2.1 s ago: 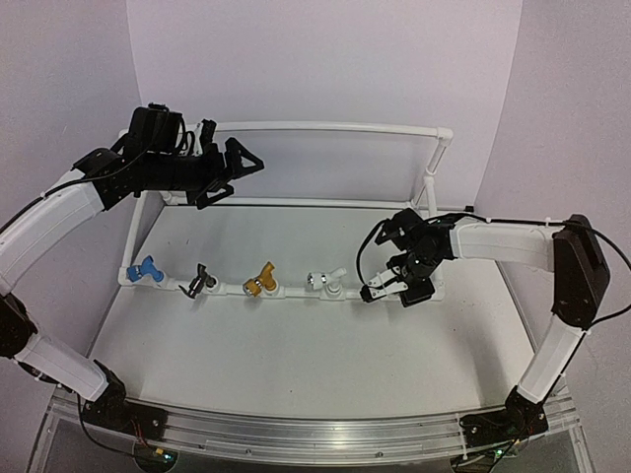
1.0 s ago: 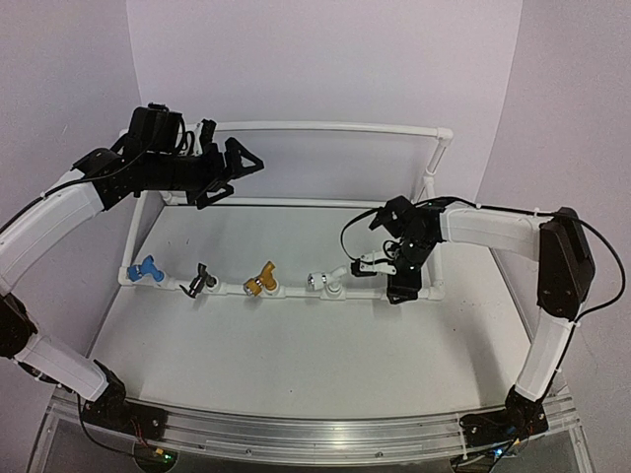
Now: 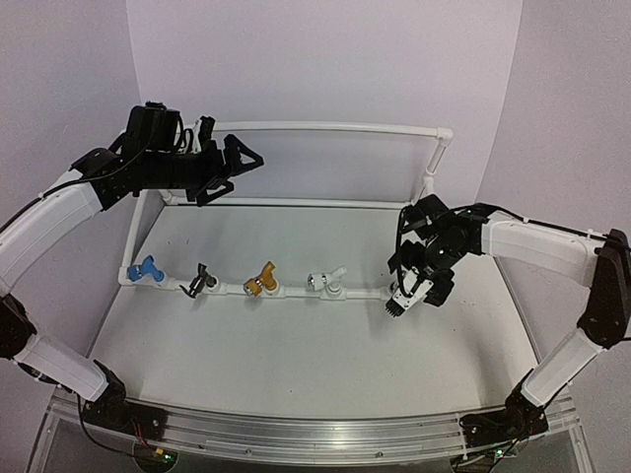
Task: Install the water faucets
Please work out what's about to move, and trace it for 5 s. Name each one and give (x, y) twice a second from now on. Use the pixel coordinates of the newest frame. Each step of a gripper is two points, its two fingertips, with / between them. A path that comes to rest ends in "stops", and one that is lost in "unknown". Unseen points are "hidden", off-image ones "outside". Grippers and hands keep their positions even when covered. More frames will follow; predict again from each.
robot's right gripper: (424, 299)/(393, 272) (406, 297)/(388, 280) (397, 294)/(389, 279) (389, 294)/(388, 272) (389, 298)/(391, 272) (381, 280)/(386, 253) (383, 263)/(391, 237) (396, 264)/(402, 240) (404, 268)/(407, 251) (414, 271)/(414, 266) (422, 283)/(422, 283)

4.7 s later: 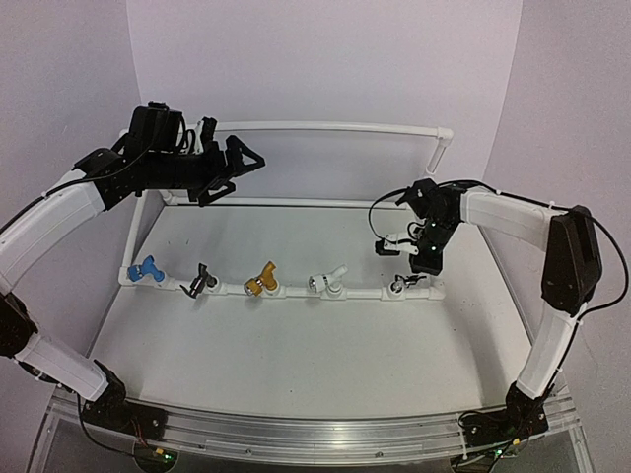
robot's right gripper: (416, 271)/(416, 271) (422, 286)/(422, 286) (418, 294)/(418, 294) (420, 291)/(420, 291) (413, 298)/(413, 298) (400, 302)/(400, 302) (387, 297)/(387, 297) (377, 268)/(377, 268) (390, 264)/(390, 264) (408, 278)/(408, 278) (409, 290)/(409, 290)

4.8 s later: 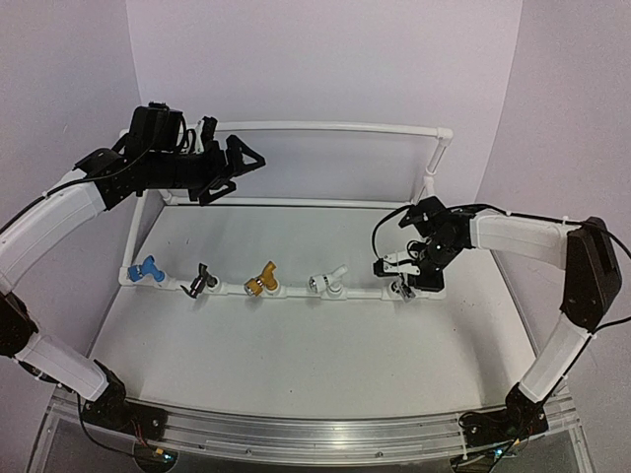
chrome lever faucet: (403, 288) (403, 288) (402, 289) hidden hidden (393, 280) (394, 276) (396, 277) (399, 278) (403, 280) (402, 285)
robot's right gripper: (410, 284)/(410, 284) (412, 291)/(412, 291) (423, 297)/(423, 297) (403, 304)/(403, 304) (382, 300)/(382, 300) (372, 274)/(372, 274) (382, 267)/(382, 267) (383, 282)/(383, 282) (389, 262)/(389, 262) (411, 270)/(411, 270) (412, 289)/(412, 289)

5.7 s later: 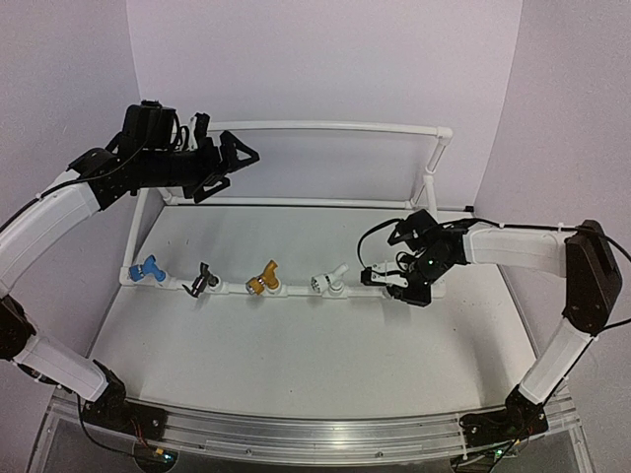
chrome lever faucet: (395, 287) (393, 280) (398, 280) (401, 285) (396, 288) (394, 288) (393, 285) (394, 280) (399, 275) stops
robot's right gripper: (397, 296)/(397, 296) (380, 277)/(380, 277) (400, 265)/(400, 265) (413, 290)/(413, 290) (400, 294)/(400, 294) (402, 298)/(402, 298) (390, 300)/(390, 300) (376, 272)/(376, 272) (386, 261)/(386, 261) (399, 260)/(400, 255) (395, 260)/(411, 244)

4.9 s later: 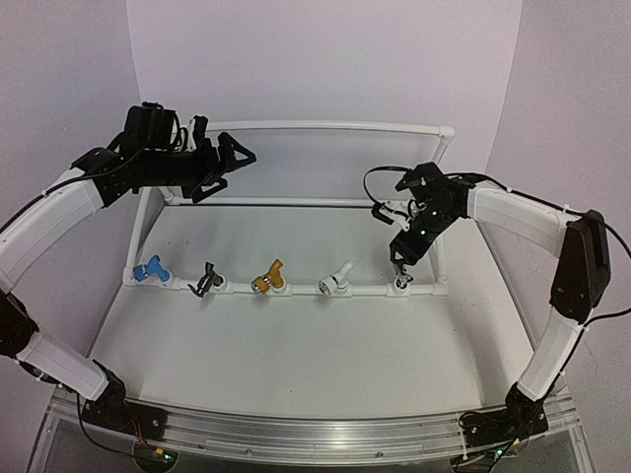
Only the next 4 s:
robot's left gripper: (226, 183)/(254, 158) (225, 181)/(252, 156) (221, 179)/(249, 153) (223, 182)/(251, 157) (227, 184)/(256, 158) (229, 185)/(259, 160) (206, 177)/(232, 149) (154, 193)/(183, 168) (132, 233)/(164, 207)
robot's right gripper: (394, 260)/(408, 243) (397, 272)/(420, 261) (395, 275)/(414, 270) (392, 279)/(407, 278) (400, 280)/(405, 280) (387, 273)/(420, 275) (411, 231)/(445, 226) (465, 188)/(494, 191) (464, 232)/(489, 237)

